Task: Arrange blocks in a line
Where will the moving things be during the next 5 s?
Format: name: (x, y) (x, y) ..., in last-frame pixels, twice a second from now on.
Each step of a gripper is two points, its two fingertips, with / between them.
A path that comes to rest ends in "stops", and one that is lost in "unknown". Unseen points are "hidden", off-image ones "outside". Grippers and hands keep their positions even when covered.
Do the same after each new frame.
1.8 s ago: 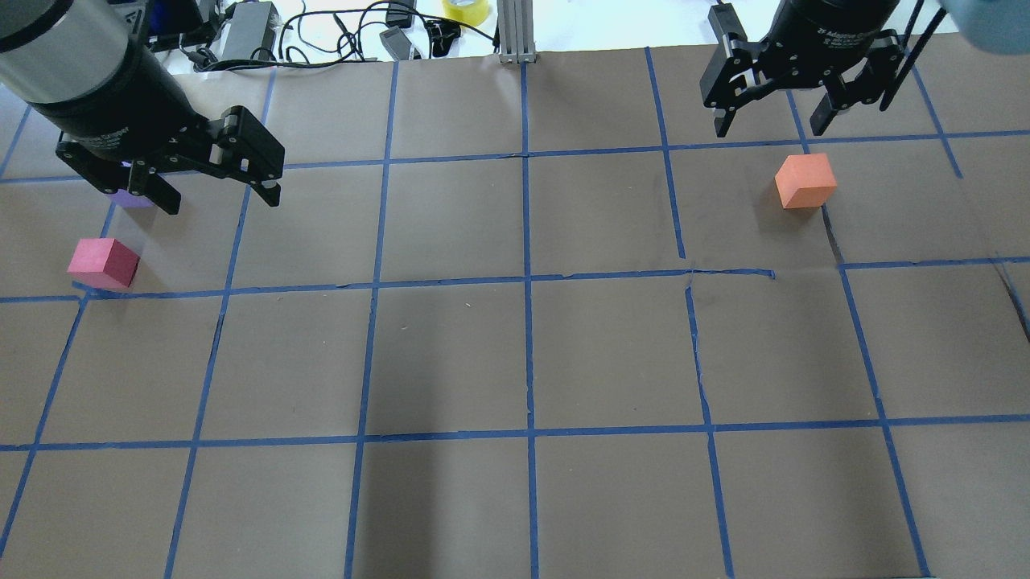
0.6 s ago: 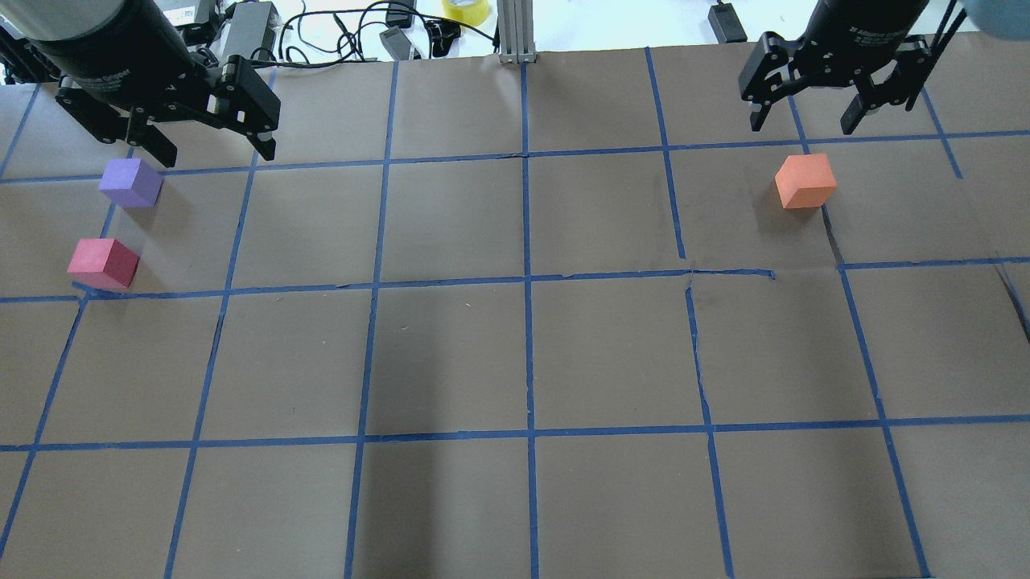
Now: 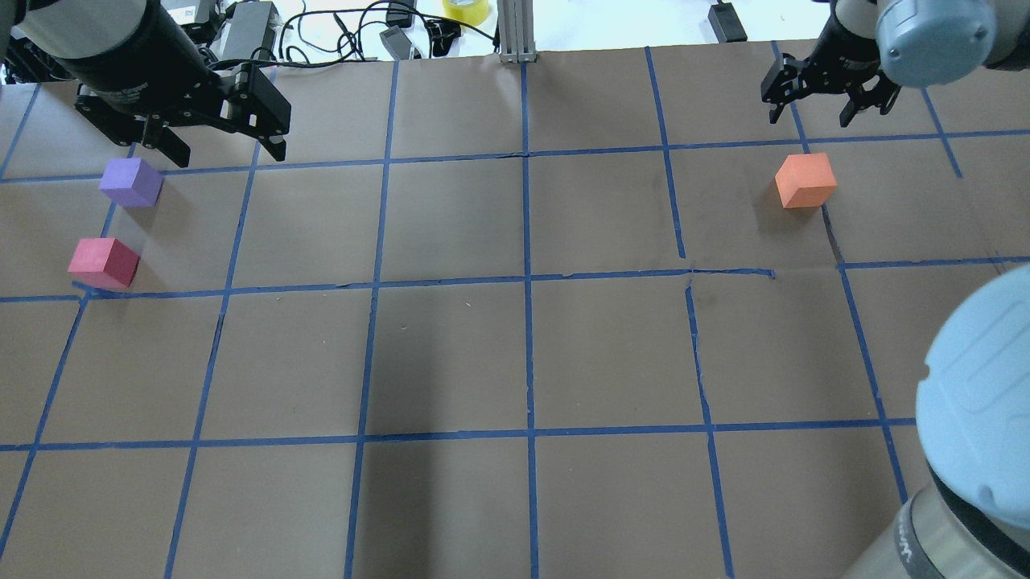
orange block: (805, 180) (805, 180) (805, 180) (765, 163) (676, 167) (569, 182) (510, 194) (509, 201) stops
robot's right gripper: (778, 118)/(843, 122) (784, 153)/(841, 153) (784, 174)/(829, 172) (766, 158)/(799, 156) (645, 142)/(679, 143) (530, 177)/(562, 179) (497, 185)/(527, 187) (497, 194)/(527, 194) (497, 200)/(527, 200) (489, 197)/(531, 198) (486, 175)/(541, 178)

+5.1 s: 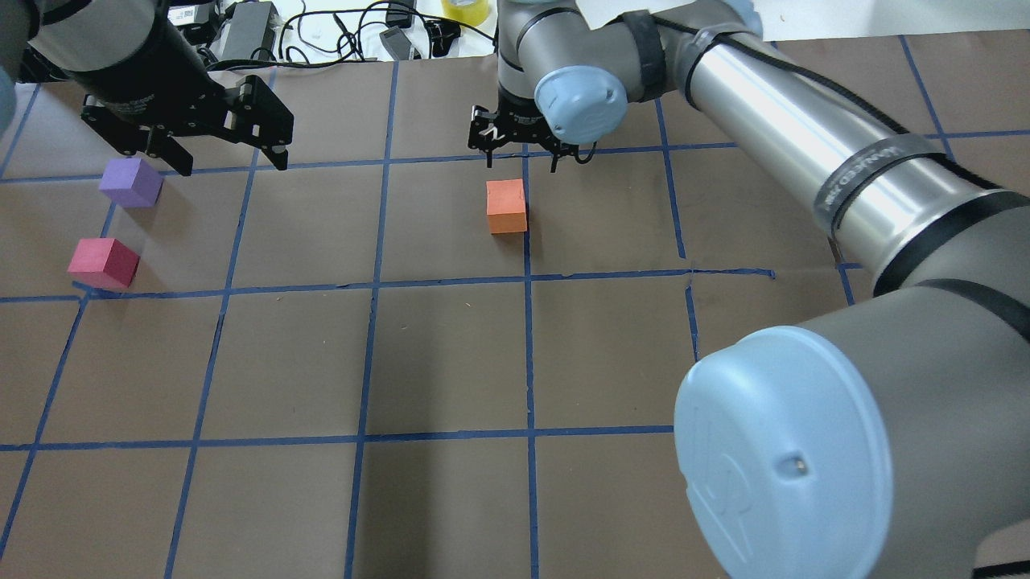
orange block: (505, 206) (505, 206) (505, 206) (505, 206) (505, 206) (505, 206) (502, 209) (484, 203) (417, 182) (271, 167) (172, 176)
robot's left gripper: (194, 169)/(281, 162) (241, 168)/(321, 164) (357, 158)/(424, 159) (439, 171)/(497, 167) (471, 195)/(525, 187) (477, 204)/(529, 197) (477, 210)/(528, 202) (482, 208)/(512, 205) (407, 186)/(438, 179) (263, 172)/(296, 161) (147, 180)/(178, 178)
robot's right gripper: (495, 164)/(552, 169) (625, 106)/(692, 110) (693, 127)/(773, 125) (710, 164)/(793, 158) stops

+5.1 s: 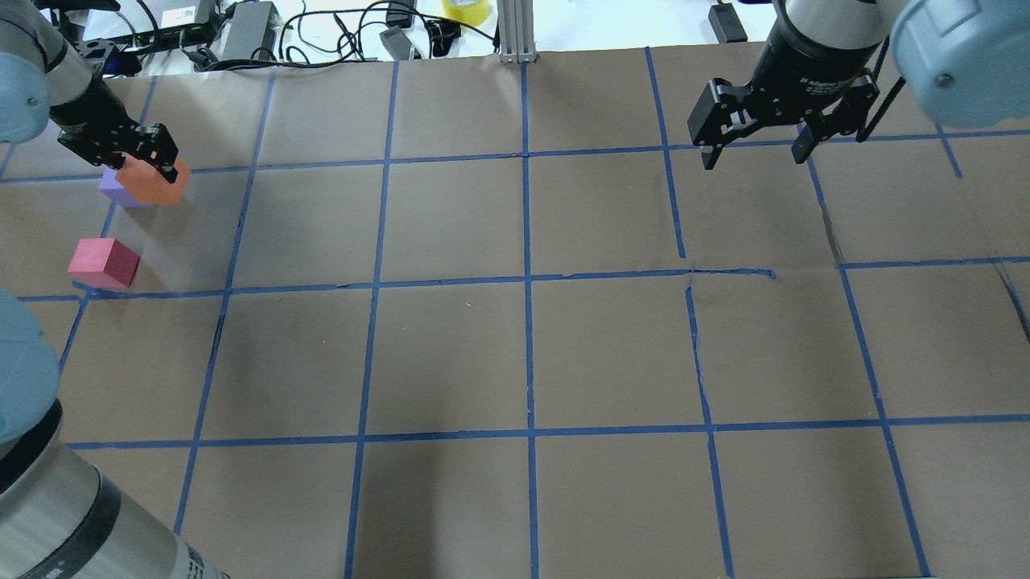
orange block: (154, 179) (124, 188) (95, 197) (93, 200) (97, 202) (102, 206) (112, 213) (117, 216) stops
robot's left gripper: (140, 180)/(171, 179) (106, 188)/(138, 189) (83, 199)/(113, 198) (83, 204)/(112, 202) (86, 204)/(115, 203) (90, 209)/(119, 208) (101, 216)/(129, 215) (107, 220)/(134, 220) (107, 220)/(134, 219) (109, 221)/(136, 220) (96, 219)/(142, 218)

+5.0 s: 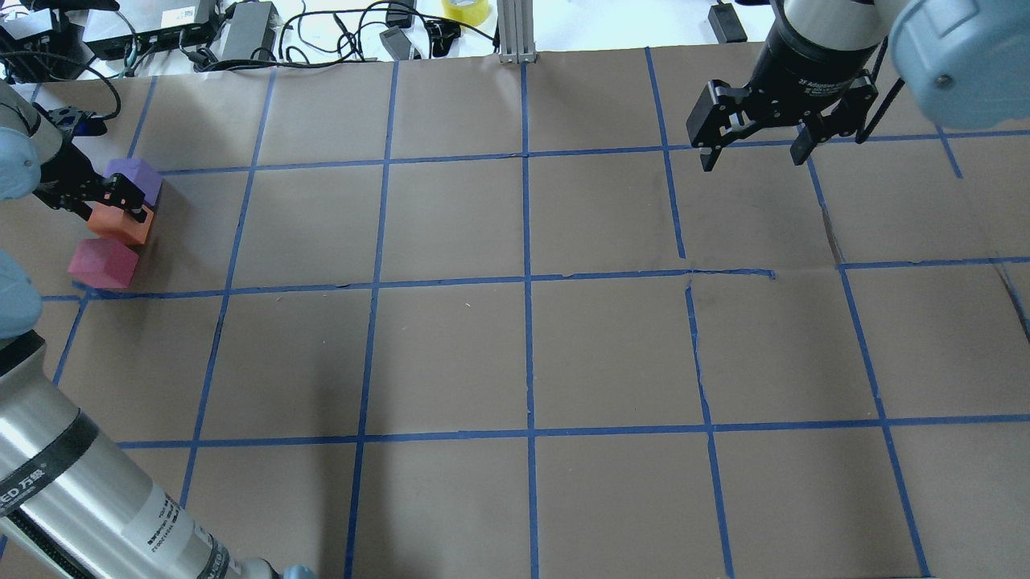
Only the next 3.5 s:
robot's left gripper: (98, 220)/(142, 219) (78, 207)/(130, 206) (50, 202)/(108, 199) (149, 198)/(217, 190) (273, 167)/(351, 162) (286, 162)/(370, 157) (247, 171)/(335, 170) (235, 171)/(325, 172)

